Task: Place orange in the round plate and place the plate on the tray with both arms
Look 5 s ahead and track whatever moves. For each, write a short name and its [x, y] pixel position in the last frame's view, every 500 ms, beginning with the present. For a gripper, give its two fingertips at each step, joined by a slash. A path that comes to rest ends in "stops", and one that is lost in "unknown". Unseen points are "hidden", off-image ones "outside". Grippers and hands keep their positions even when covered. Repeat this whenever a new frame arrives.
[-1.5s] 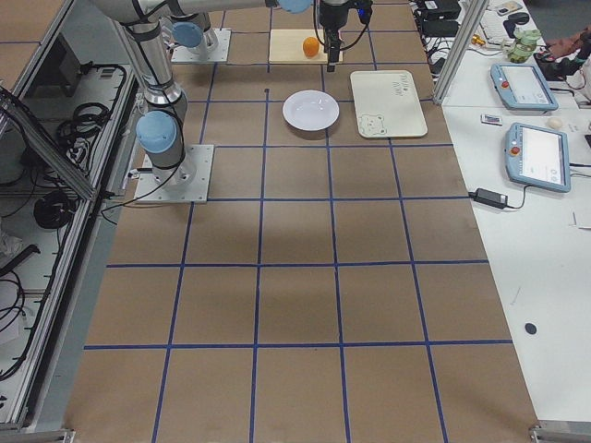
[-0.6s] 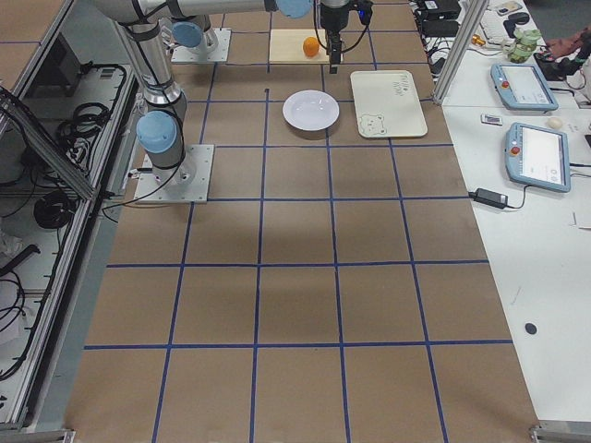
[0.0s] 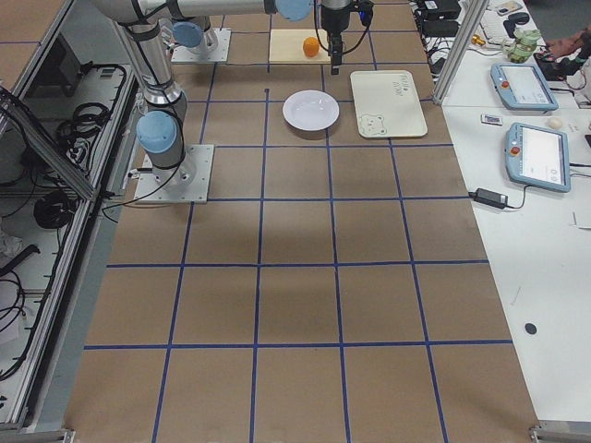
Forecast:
orange: [311, 46] [311, 46] [311, 46] [311, 46] [311, 46] [313, 52] [316, 59] [317, 69] [315, 84] [313, 99] [312, 105]
robot's left gripper: outside outside [312, 16]/[310, 27] [311, 31]/[308, 43] [311, 38]/[308, 49] [312, 40]/[311, 49] [318, 46]/[320, 54] [313, 70]/[320, 77] [307, 96]/[316, 103] [314, 88]/[325, 96] [322, 44]/[332, 52]

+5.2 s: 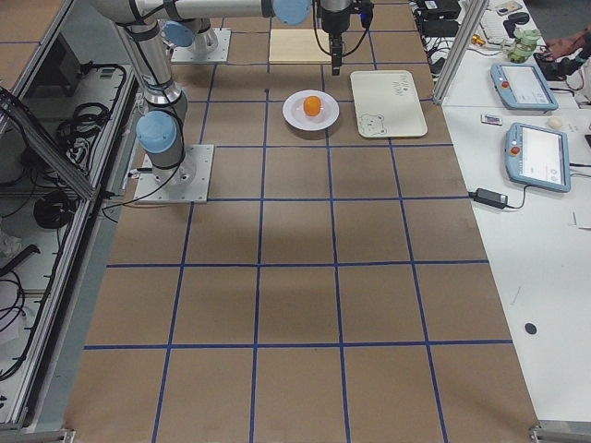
orange: [312, 105] [312, 105] [312, 105] [312, 105] [312, 105] hidden hidden hidden hidden hidden [327, 102]
white round plate: [310, 110] [310, 110] [310, 110] [310, 110] [310, 110] [310, 110] [310, 110] [310, 110] [310, 110] [315, 107] [321, 103]
robot's left gripper: [319, 18]/[327, 26] outside outside stops
robot's right gripper: [335, 57]/[336, 75] [336, 62]/[337, 81] [337, 90]/[336, 110] [328, 106]/[326, 126] [325, 114]/[323, 133] [320, 118]/[318, 136] [316, 122]/[314, 137] [314, 122]/[312, 137] [310, 126]/[308, 134] [312, 124]/[311, 131] [321, 120]/[320, 122]

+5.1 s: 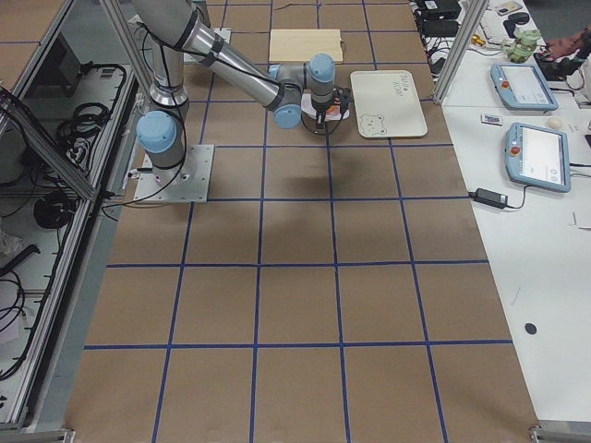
orange: [327, 102] [353, 94] [380, 85] [393, 83] [393, 88] [393, 91] stops
white round plate: [322, 102] [347, 96] [372, 90] [384, 89] [385, 93] [385, 96] stops
robot's right gripper: [322, 119]/[322, 121] [337, 107]/[337, 109] [368, 99]/[367, 100] [388, 104]/[387, 106] [387, 108]/[387, 110] [384, 112]/[384, 113] [391, 102]/[389, 117] [397, 91]/[394, 114] [362, 70]/[361, 90] [329, 59]/[332, 77] [330, 64]/[333, 81]

